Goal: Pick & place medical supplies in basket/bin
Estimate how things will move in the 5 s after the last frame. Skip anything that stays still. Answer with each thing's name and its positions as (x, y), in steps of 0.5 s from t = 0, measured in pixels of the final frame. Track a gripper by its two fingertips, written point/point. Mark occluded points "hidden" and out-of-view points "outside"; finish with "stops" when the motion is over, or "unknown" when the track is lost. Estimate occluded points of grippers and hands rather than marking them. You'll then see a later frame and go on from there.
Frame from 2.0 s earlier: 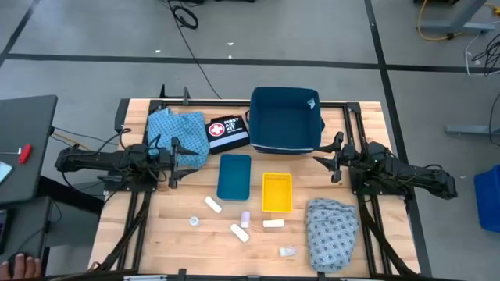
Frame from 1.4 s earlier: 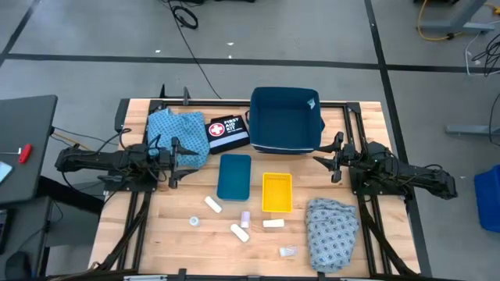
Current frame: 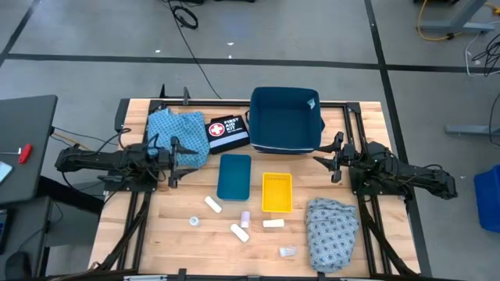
robot's left gripper: (198, 153)/(198, 168) (198, 151)/(198, 167) (198, 151)/(197, 166) (196, 147)/(196, 162) (204, 146)/(205, 163) (190, 150)/(190, 166) (186, 150)/(186, 166) (184, 153)/(183, 168) (178, 151)/(177, 156) (178, 149)/(178, 149) (175, 137)/(175, 137)
robot's right gripper: (313, 157)/(314, 149) (313, 157)/(314, 149) (313, 156)/(314, 149) (312, 157)/(313, 149) (306, 163)/(307, 152) (303, 167)/(304, 154) stops

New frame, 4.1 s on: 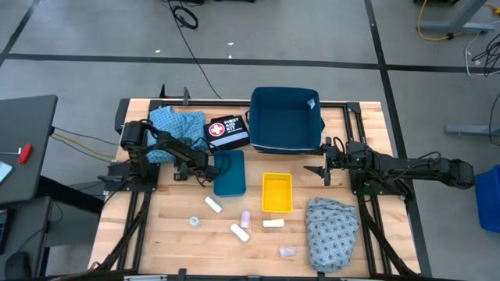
blue patterned cloth: (177, 135) (177, 133) (178, 131) (178, 129) (178, 129) (181, 127) (213, 122) (251, 116) (276, 115) (284, 118) (290, 120)
robot's left gripper: (177, 153)/(177, 154) (179, 148)/(179, 148) (174, 134)/(174, 134) (174, 126)/(174, 126) (174, 126)/(174, 126) (176, 123)/(176, 124) (196, 110)/(196, 110) (233, 96)/(234, 96) (269, 96)/(269, 97) (274, 107)/(274, 108) (271, 109)/(272, 117)
robot's right gripper: (303, 166)/(304, 153) (303, 166)/(304, 153) (303, 166)/(304, 153) (303, 165)/(304, 152) (305, 161)/(304, 157) (309, 160)/(309, 160) stops

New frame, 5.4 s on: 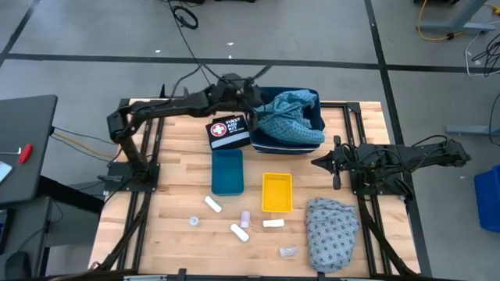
robot's left gripper: (271, 97)/(273, 112) (279, 117)/(276, 132) (294, 137)/(290, 152) (294, 125)/(295, 129) (284, 120)/(284, 120) (295, 127)/(294, 131) (271, 132)/(269, 141) (230, 138)/(230, 146) (222, 145)/(222, 153) stops
robot's right gripper: (311, 162)/(311, 162) (310, 158)/(312, 149) (311, 150)/(315, 139) (312, 146)/(315, 138) (312, 146)/(315, 138) (310, 152)/(313, 143) (310, 168)/(310, 155) (322, 160)/(322, 149) (310, 181)/(311, 172) (330, 209)/(334, 201) (325, 223)/(328, 214)

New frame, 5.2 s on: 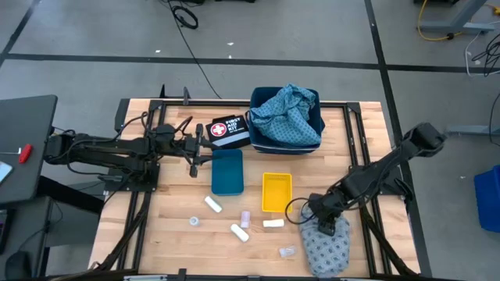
gray patterned cloth: (326, 240) (324, 248) (323, 251) (316, 250) (303, 244) (287, 232) (280, 215) (279, 190) (279, 165) (285, 143) (290, 120)
plastic-wrapped gauze roll: (287, 251) (287, 251) (285, 253) (281, 254) (272, 254) (258, 257) (253, 262) (253, 266) stops
robot's right gripper: (322, 228)/(324, 218) (320, 237)/(321, 236) (317, 243)/(317, 242) (308, 236)/(308, 236) (304, 234)/(304, 234) (299, 230)/(299, 230) (289, 215)/(289, 215) (287, 189)/(287, 189) (291, 151)/(291, 151) (296, 119)/(296, 119) (312, 89)/(312, 89)

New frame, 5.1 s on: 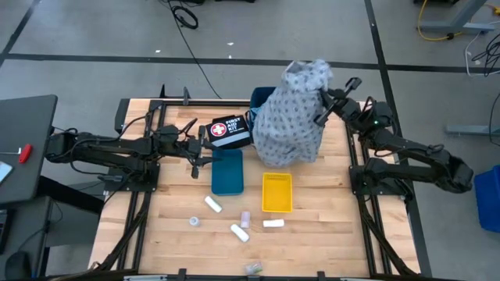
gray patterned cloth: (291, 116) (290, 118) (286, 127) (284, 134) (283, 133) (283, 133) (283, 134) stops
robot's right gripper: (317, 83)/(317, 83) (309, 86)/(309, 86) (285, 105)/(285, 105) (282, 116)/(283, 115) (283, 105)/(290, 97) (280, 111)/(282, 107) (274, 133)/(274, 133) (280, 143)/(280, 143) (275, 135)/(275, 135) (285, 147)/(285, 147) (284, 147)/(284, 147)

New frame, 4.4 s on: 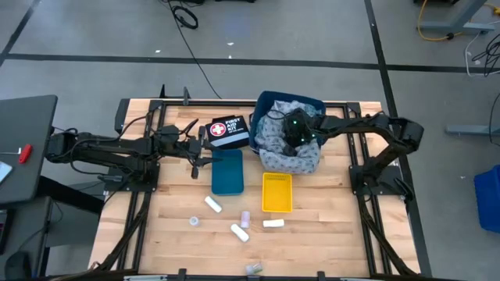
gray patterned cloth: (289, 137) (287, 135) (286, 133) (284, 132) stops
robot's right gripper: (285, 145)/(285, 145) (285, 150)/(285, 150) (278, 133)/(279, 130) (276, 139)/(279, 129) (286, 168)/(288, 157) (301, 175)/(301, 164) (302, 166)/(301, 159) (295, 165)/(295, 165) (296, 134)/(296, 134) (293, 136)/(293, 136) (288, 125)/(292, 118)

